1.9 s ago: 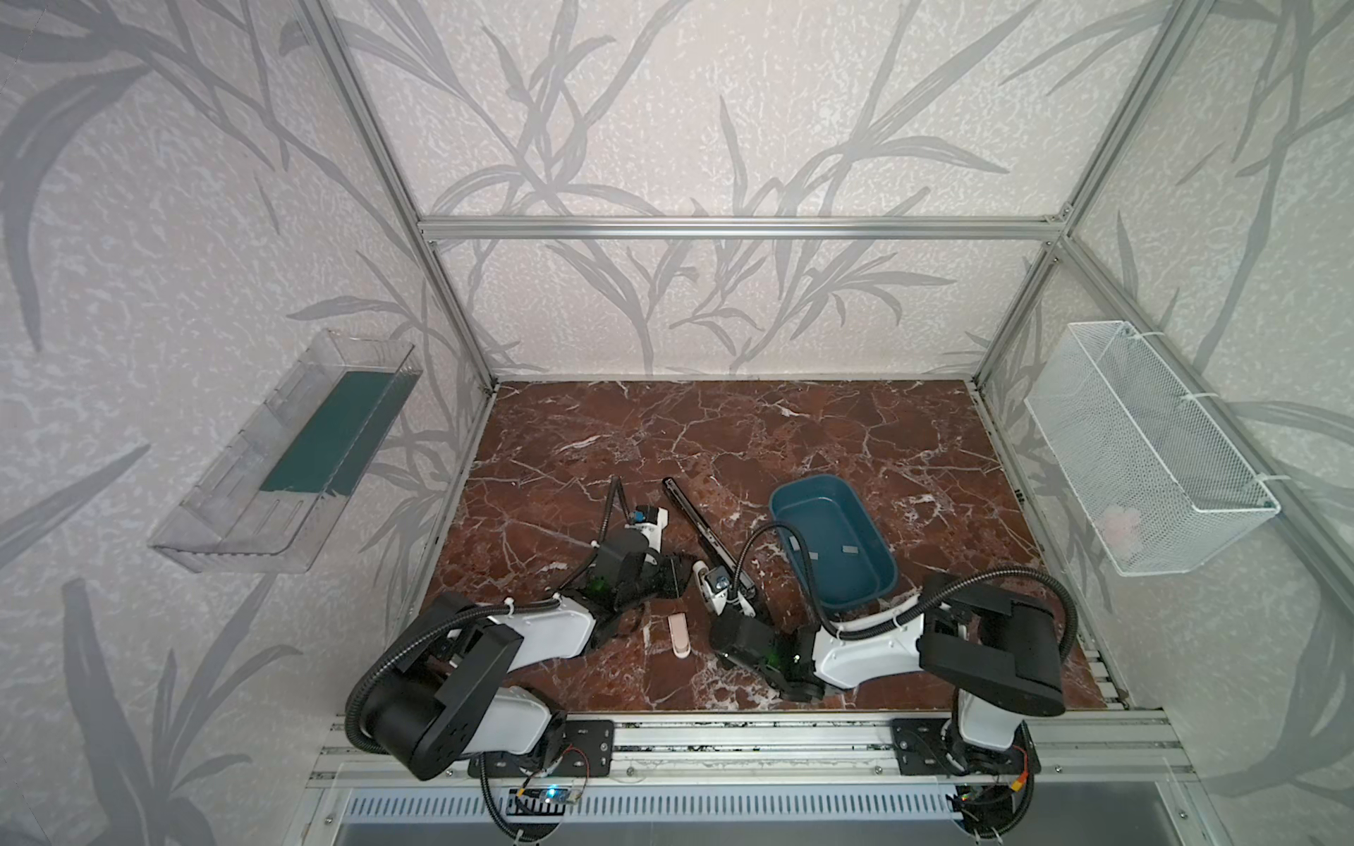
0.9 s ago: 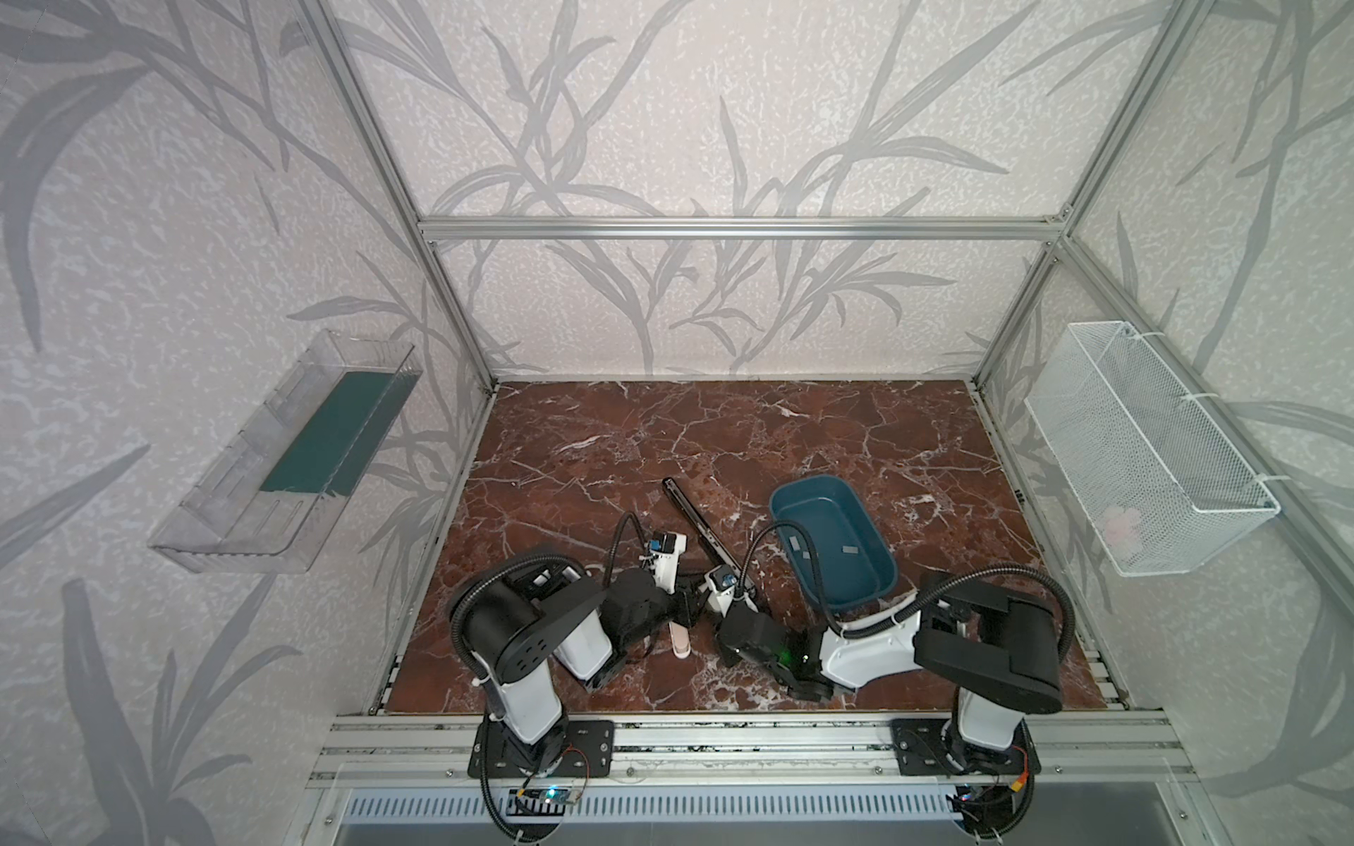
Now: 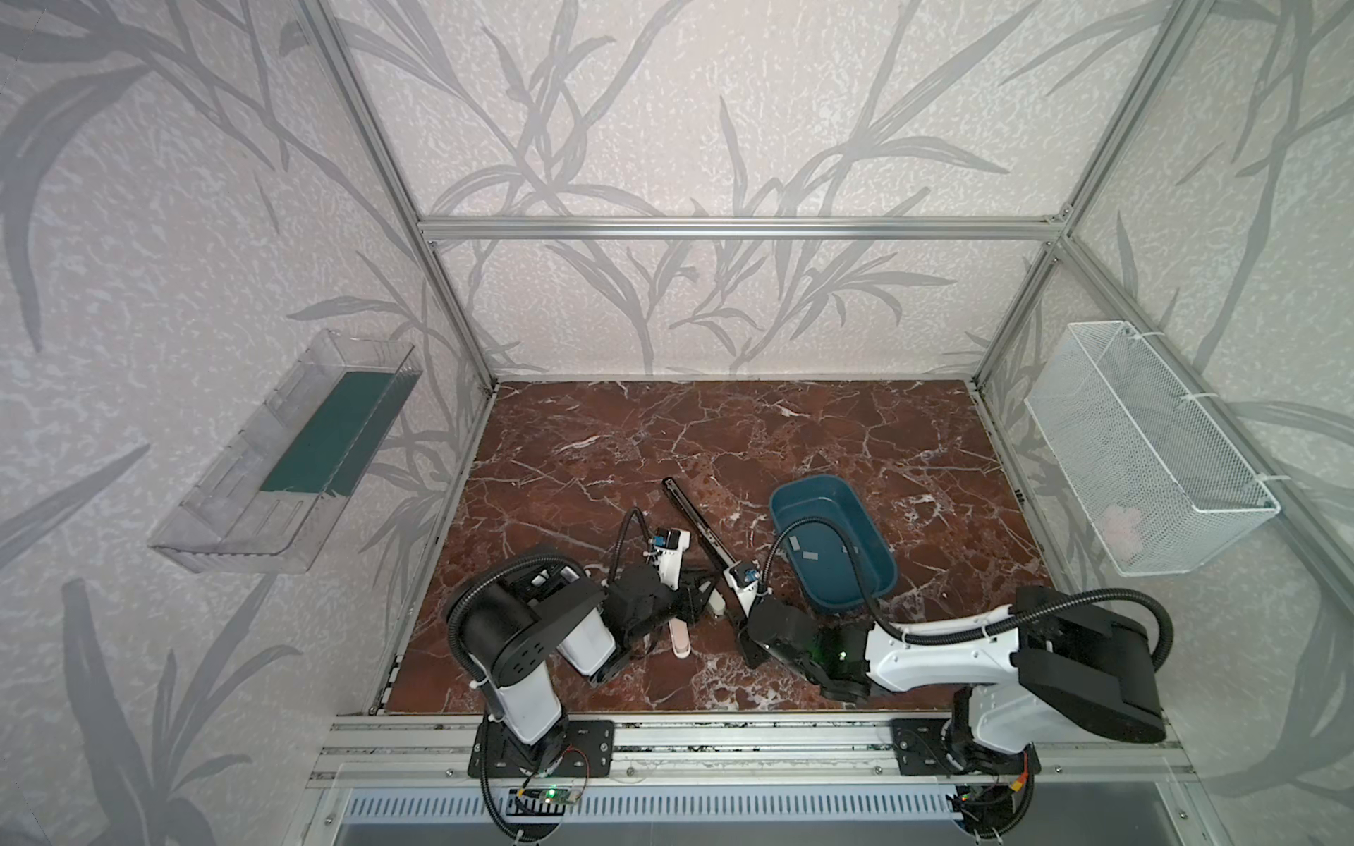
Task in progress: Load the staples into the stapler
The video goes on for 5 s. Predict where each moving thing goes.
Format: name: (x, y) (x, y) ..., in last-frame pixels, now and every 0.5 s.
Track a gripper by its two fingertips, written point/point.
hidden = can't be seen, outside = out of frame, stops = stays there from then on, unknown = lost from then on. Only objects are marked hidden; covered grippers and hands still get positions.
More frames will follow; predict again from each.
left gripper: (713, 586)/(707, 605) (713, 586)/(707, 605) (713, 586)/(707, 605) (702, 559)/(696, 584) (690, 539)/(684, 569) (685, 539)/(681, 568) (693, 536)/(690, 563) (696, 518)/(699, 542) (681, 488)/(686, 510) stops
right gripper: (728, 607)/(747, 596) (711, 600)/(728, 590) (715, 596)/(732, 586) (726, 592)/(743, 580) stops

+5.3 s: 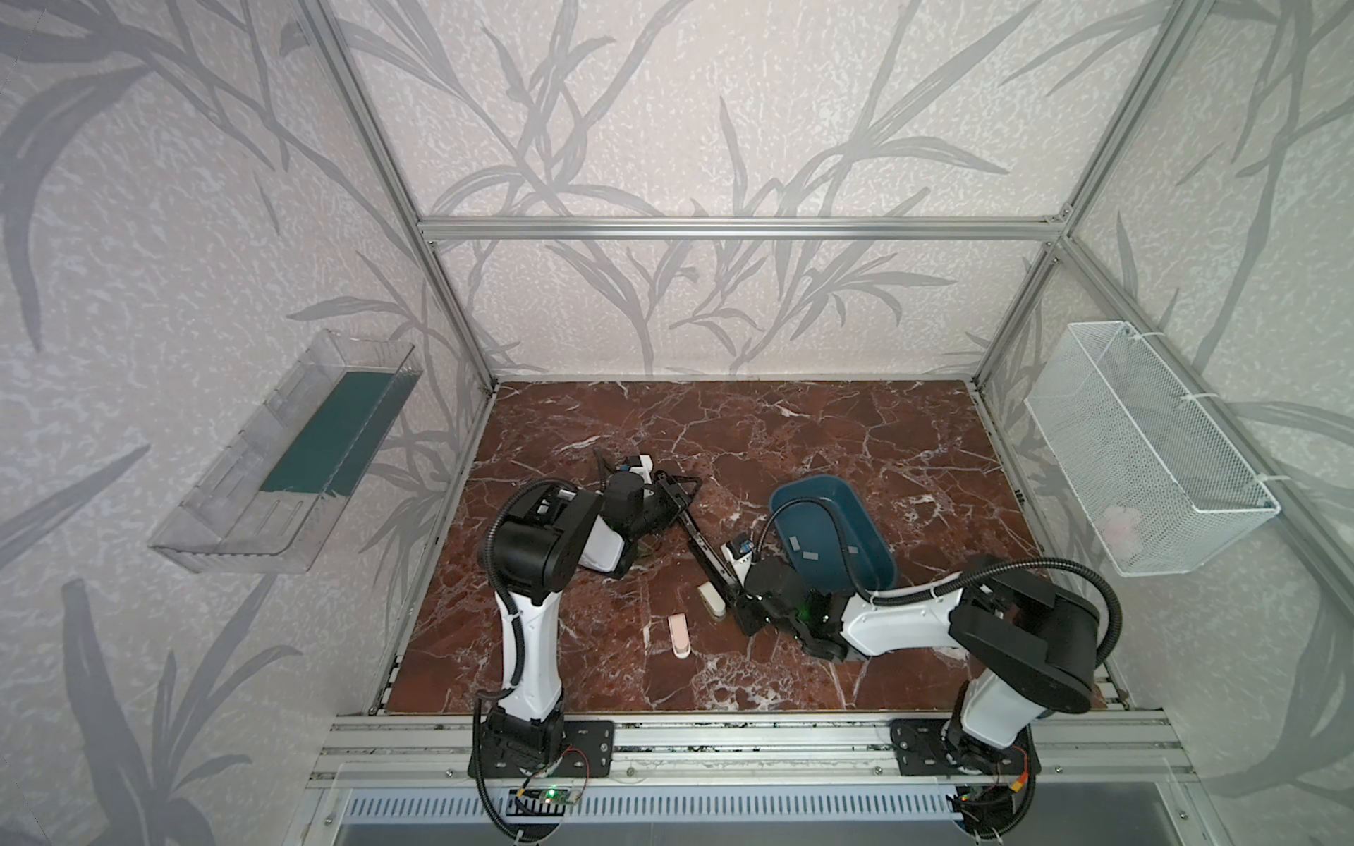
black stapler: (709, 537) (709, 537) (717, 548) (725, 559) (732, 567) stops
left gripper: (688, 478)/(692, 499) (685, 474)/(690, 495) (707, 486)/(704, 510) (717, 511)/(710, 536) (731, 536)/(722, 561) (739, 554)/(728, 580) (742, 559)/(731, 585) (732, 564)/(722, 589) (727, 552)/(719, 577) stops

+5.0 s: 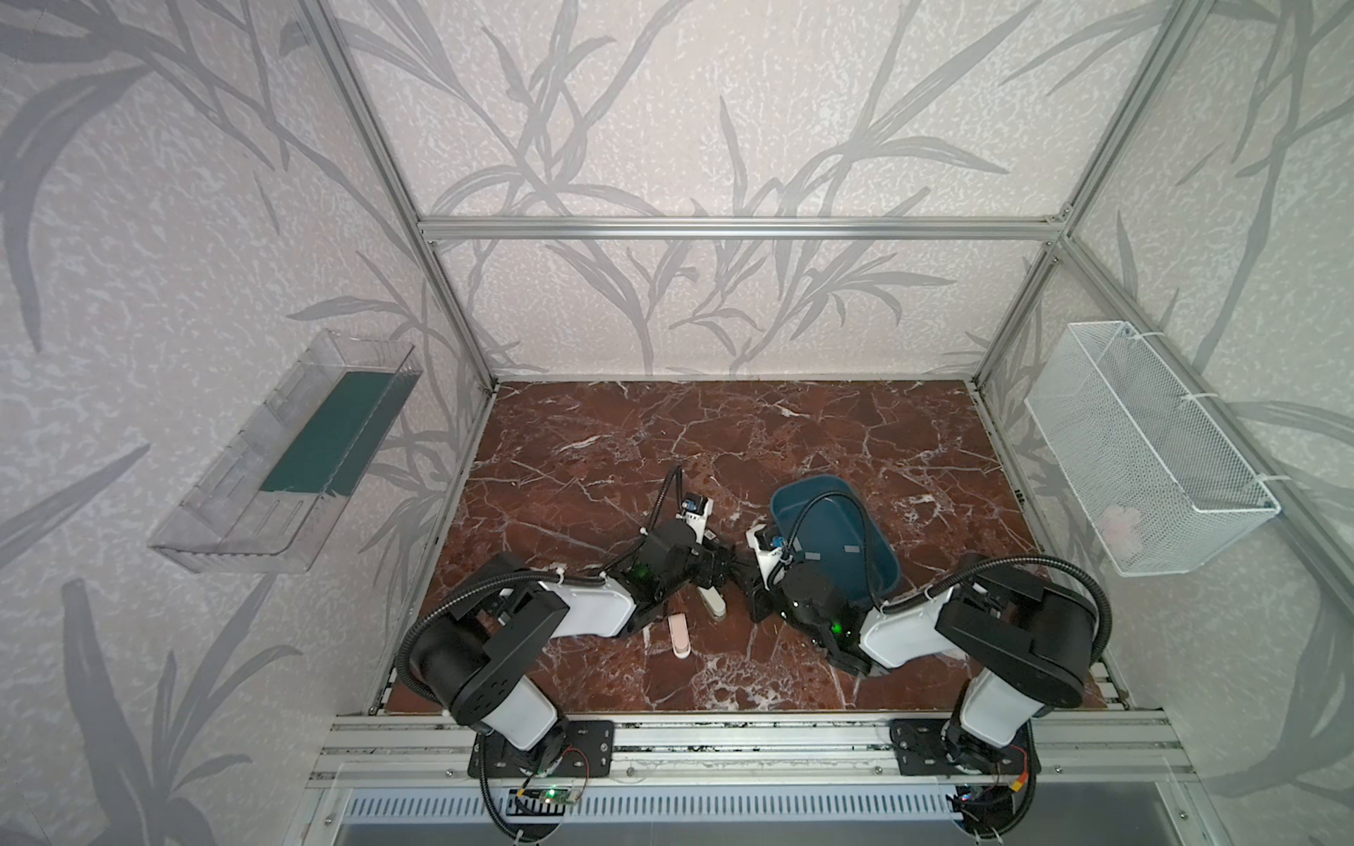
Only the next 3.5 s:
left gripper: (734, 548)/(726, 573) (719, 529)/(713, 556) (599, 504)/(610, 530) (567, 519)/(590, 520) (567, 497)/(593, 497) stops
right gripper: (743, 588)/(762, 573) (747, 580)/(764, 563) (884, 503)/(899, 472) (885, 535)/(896, 510) (872, 529)/(881, 506) (863, 520)/(870, 499) stops

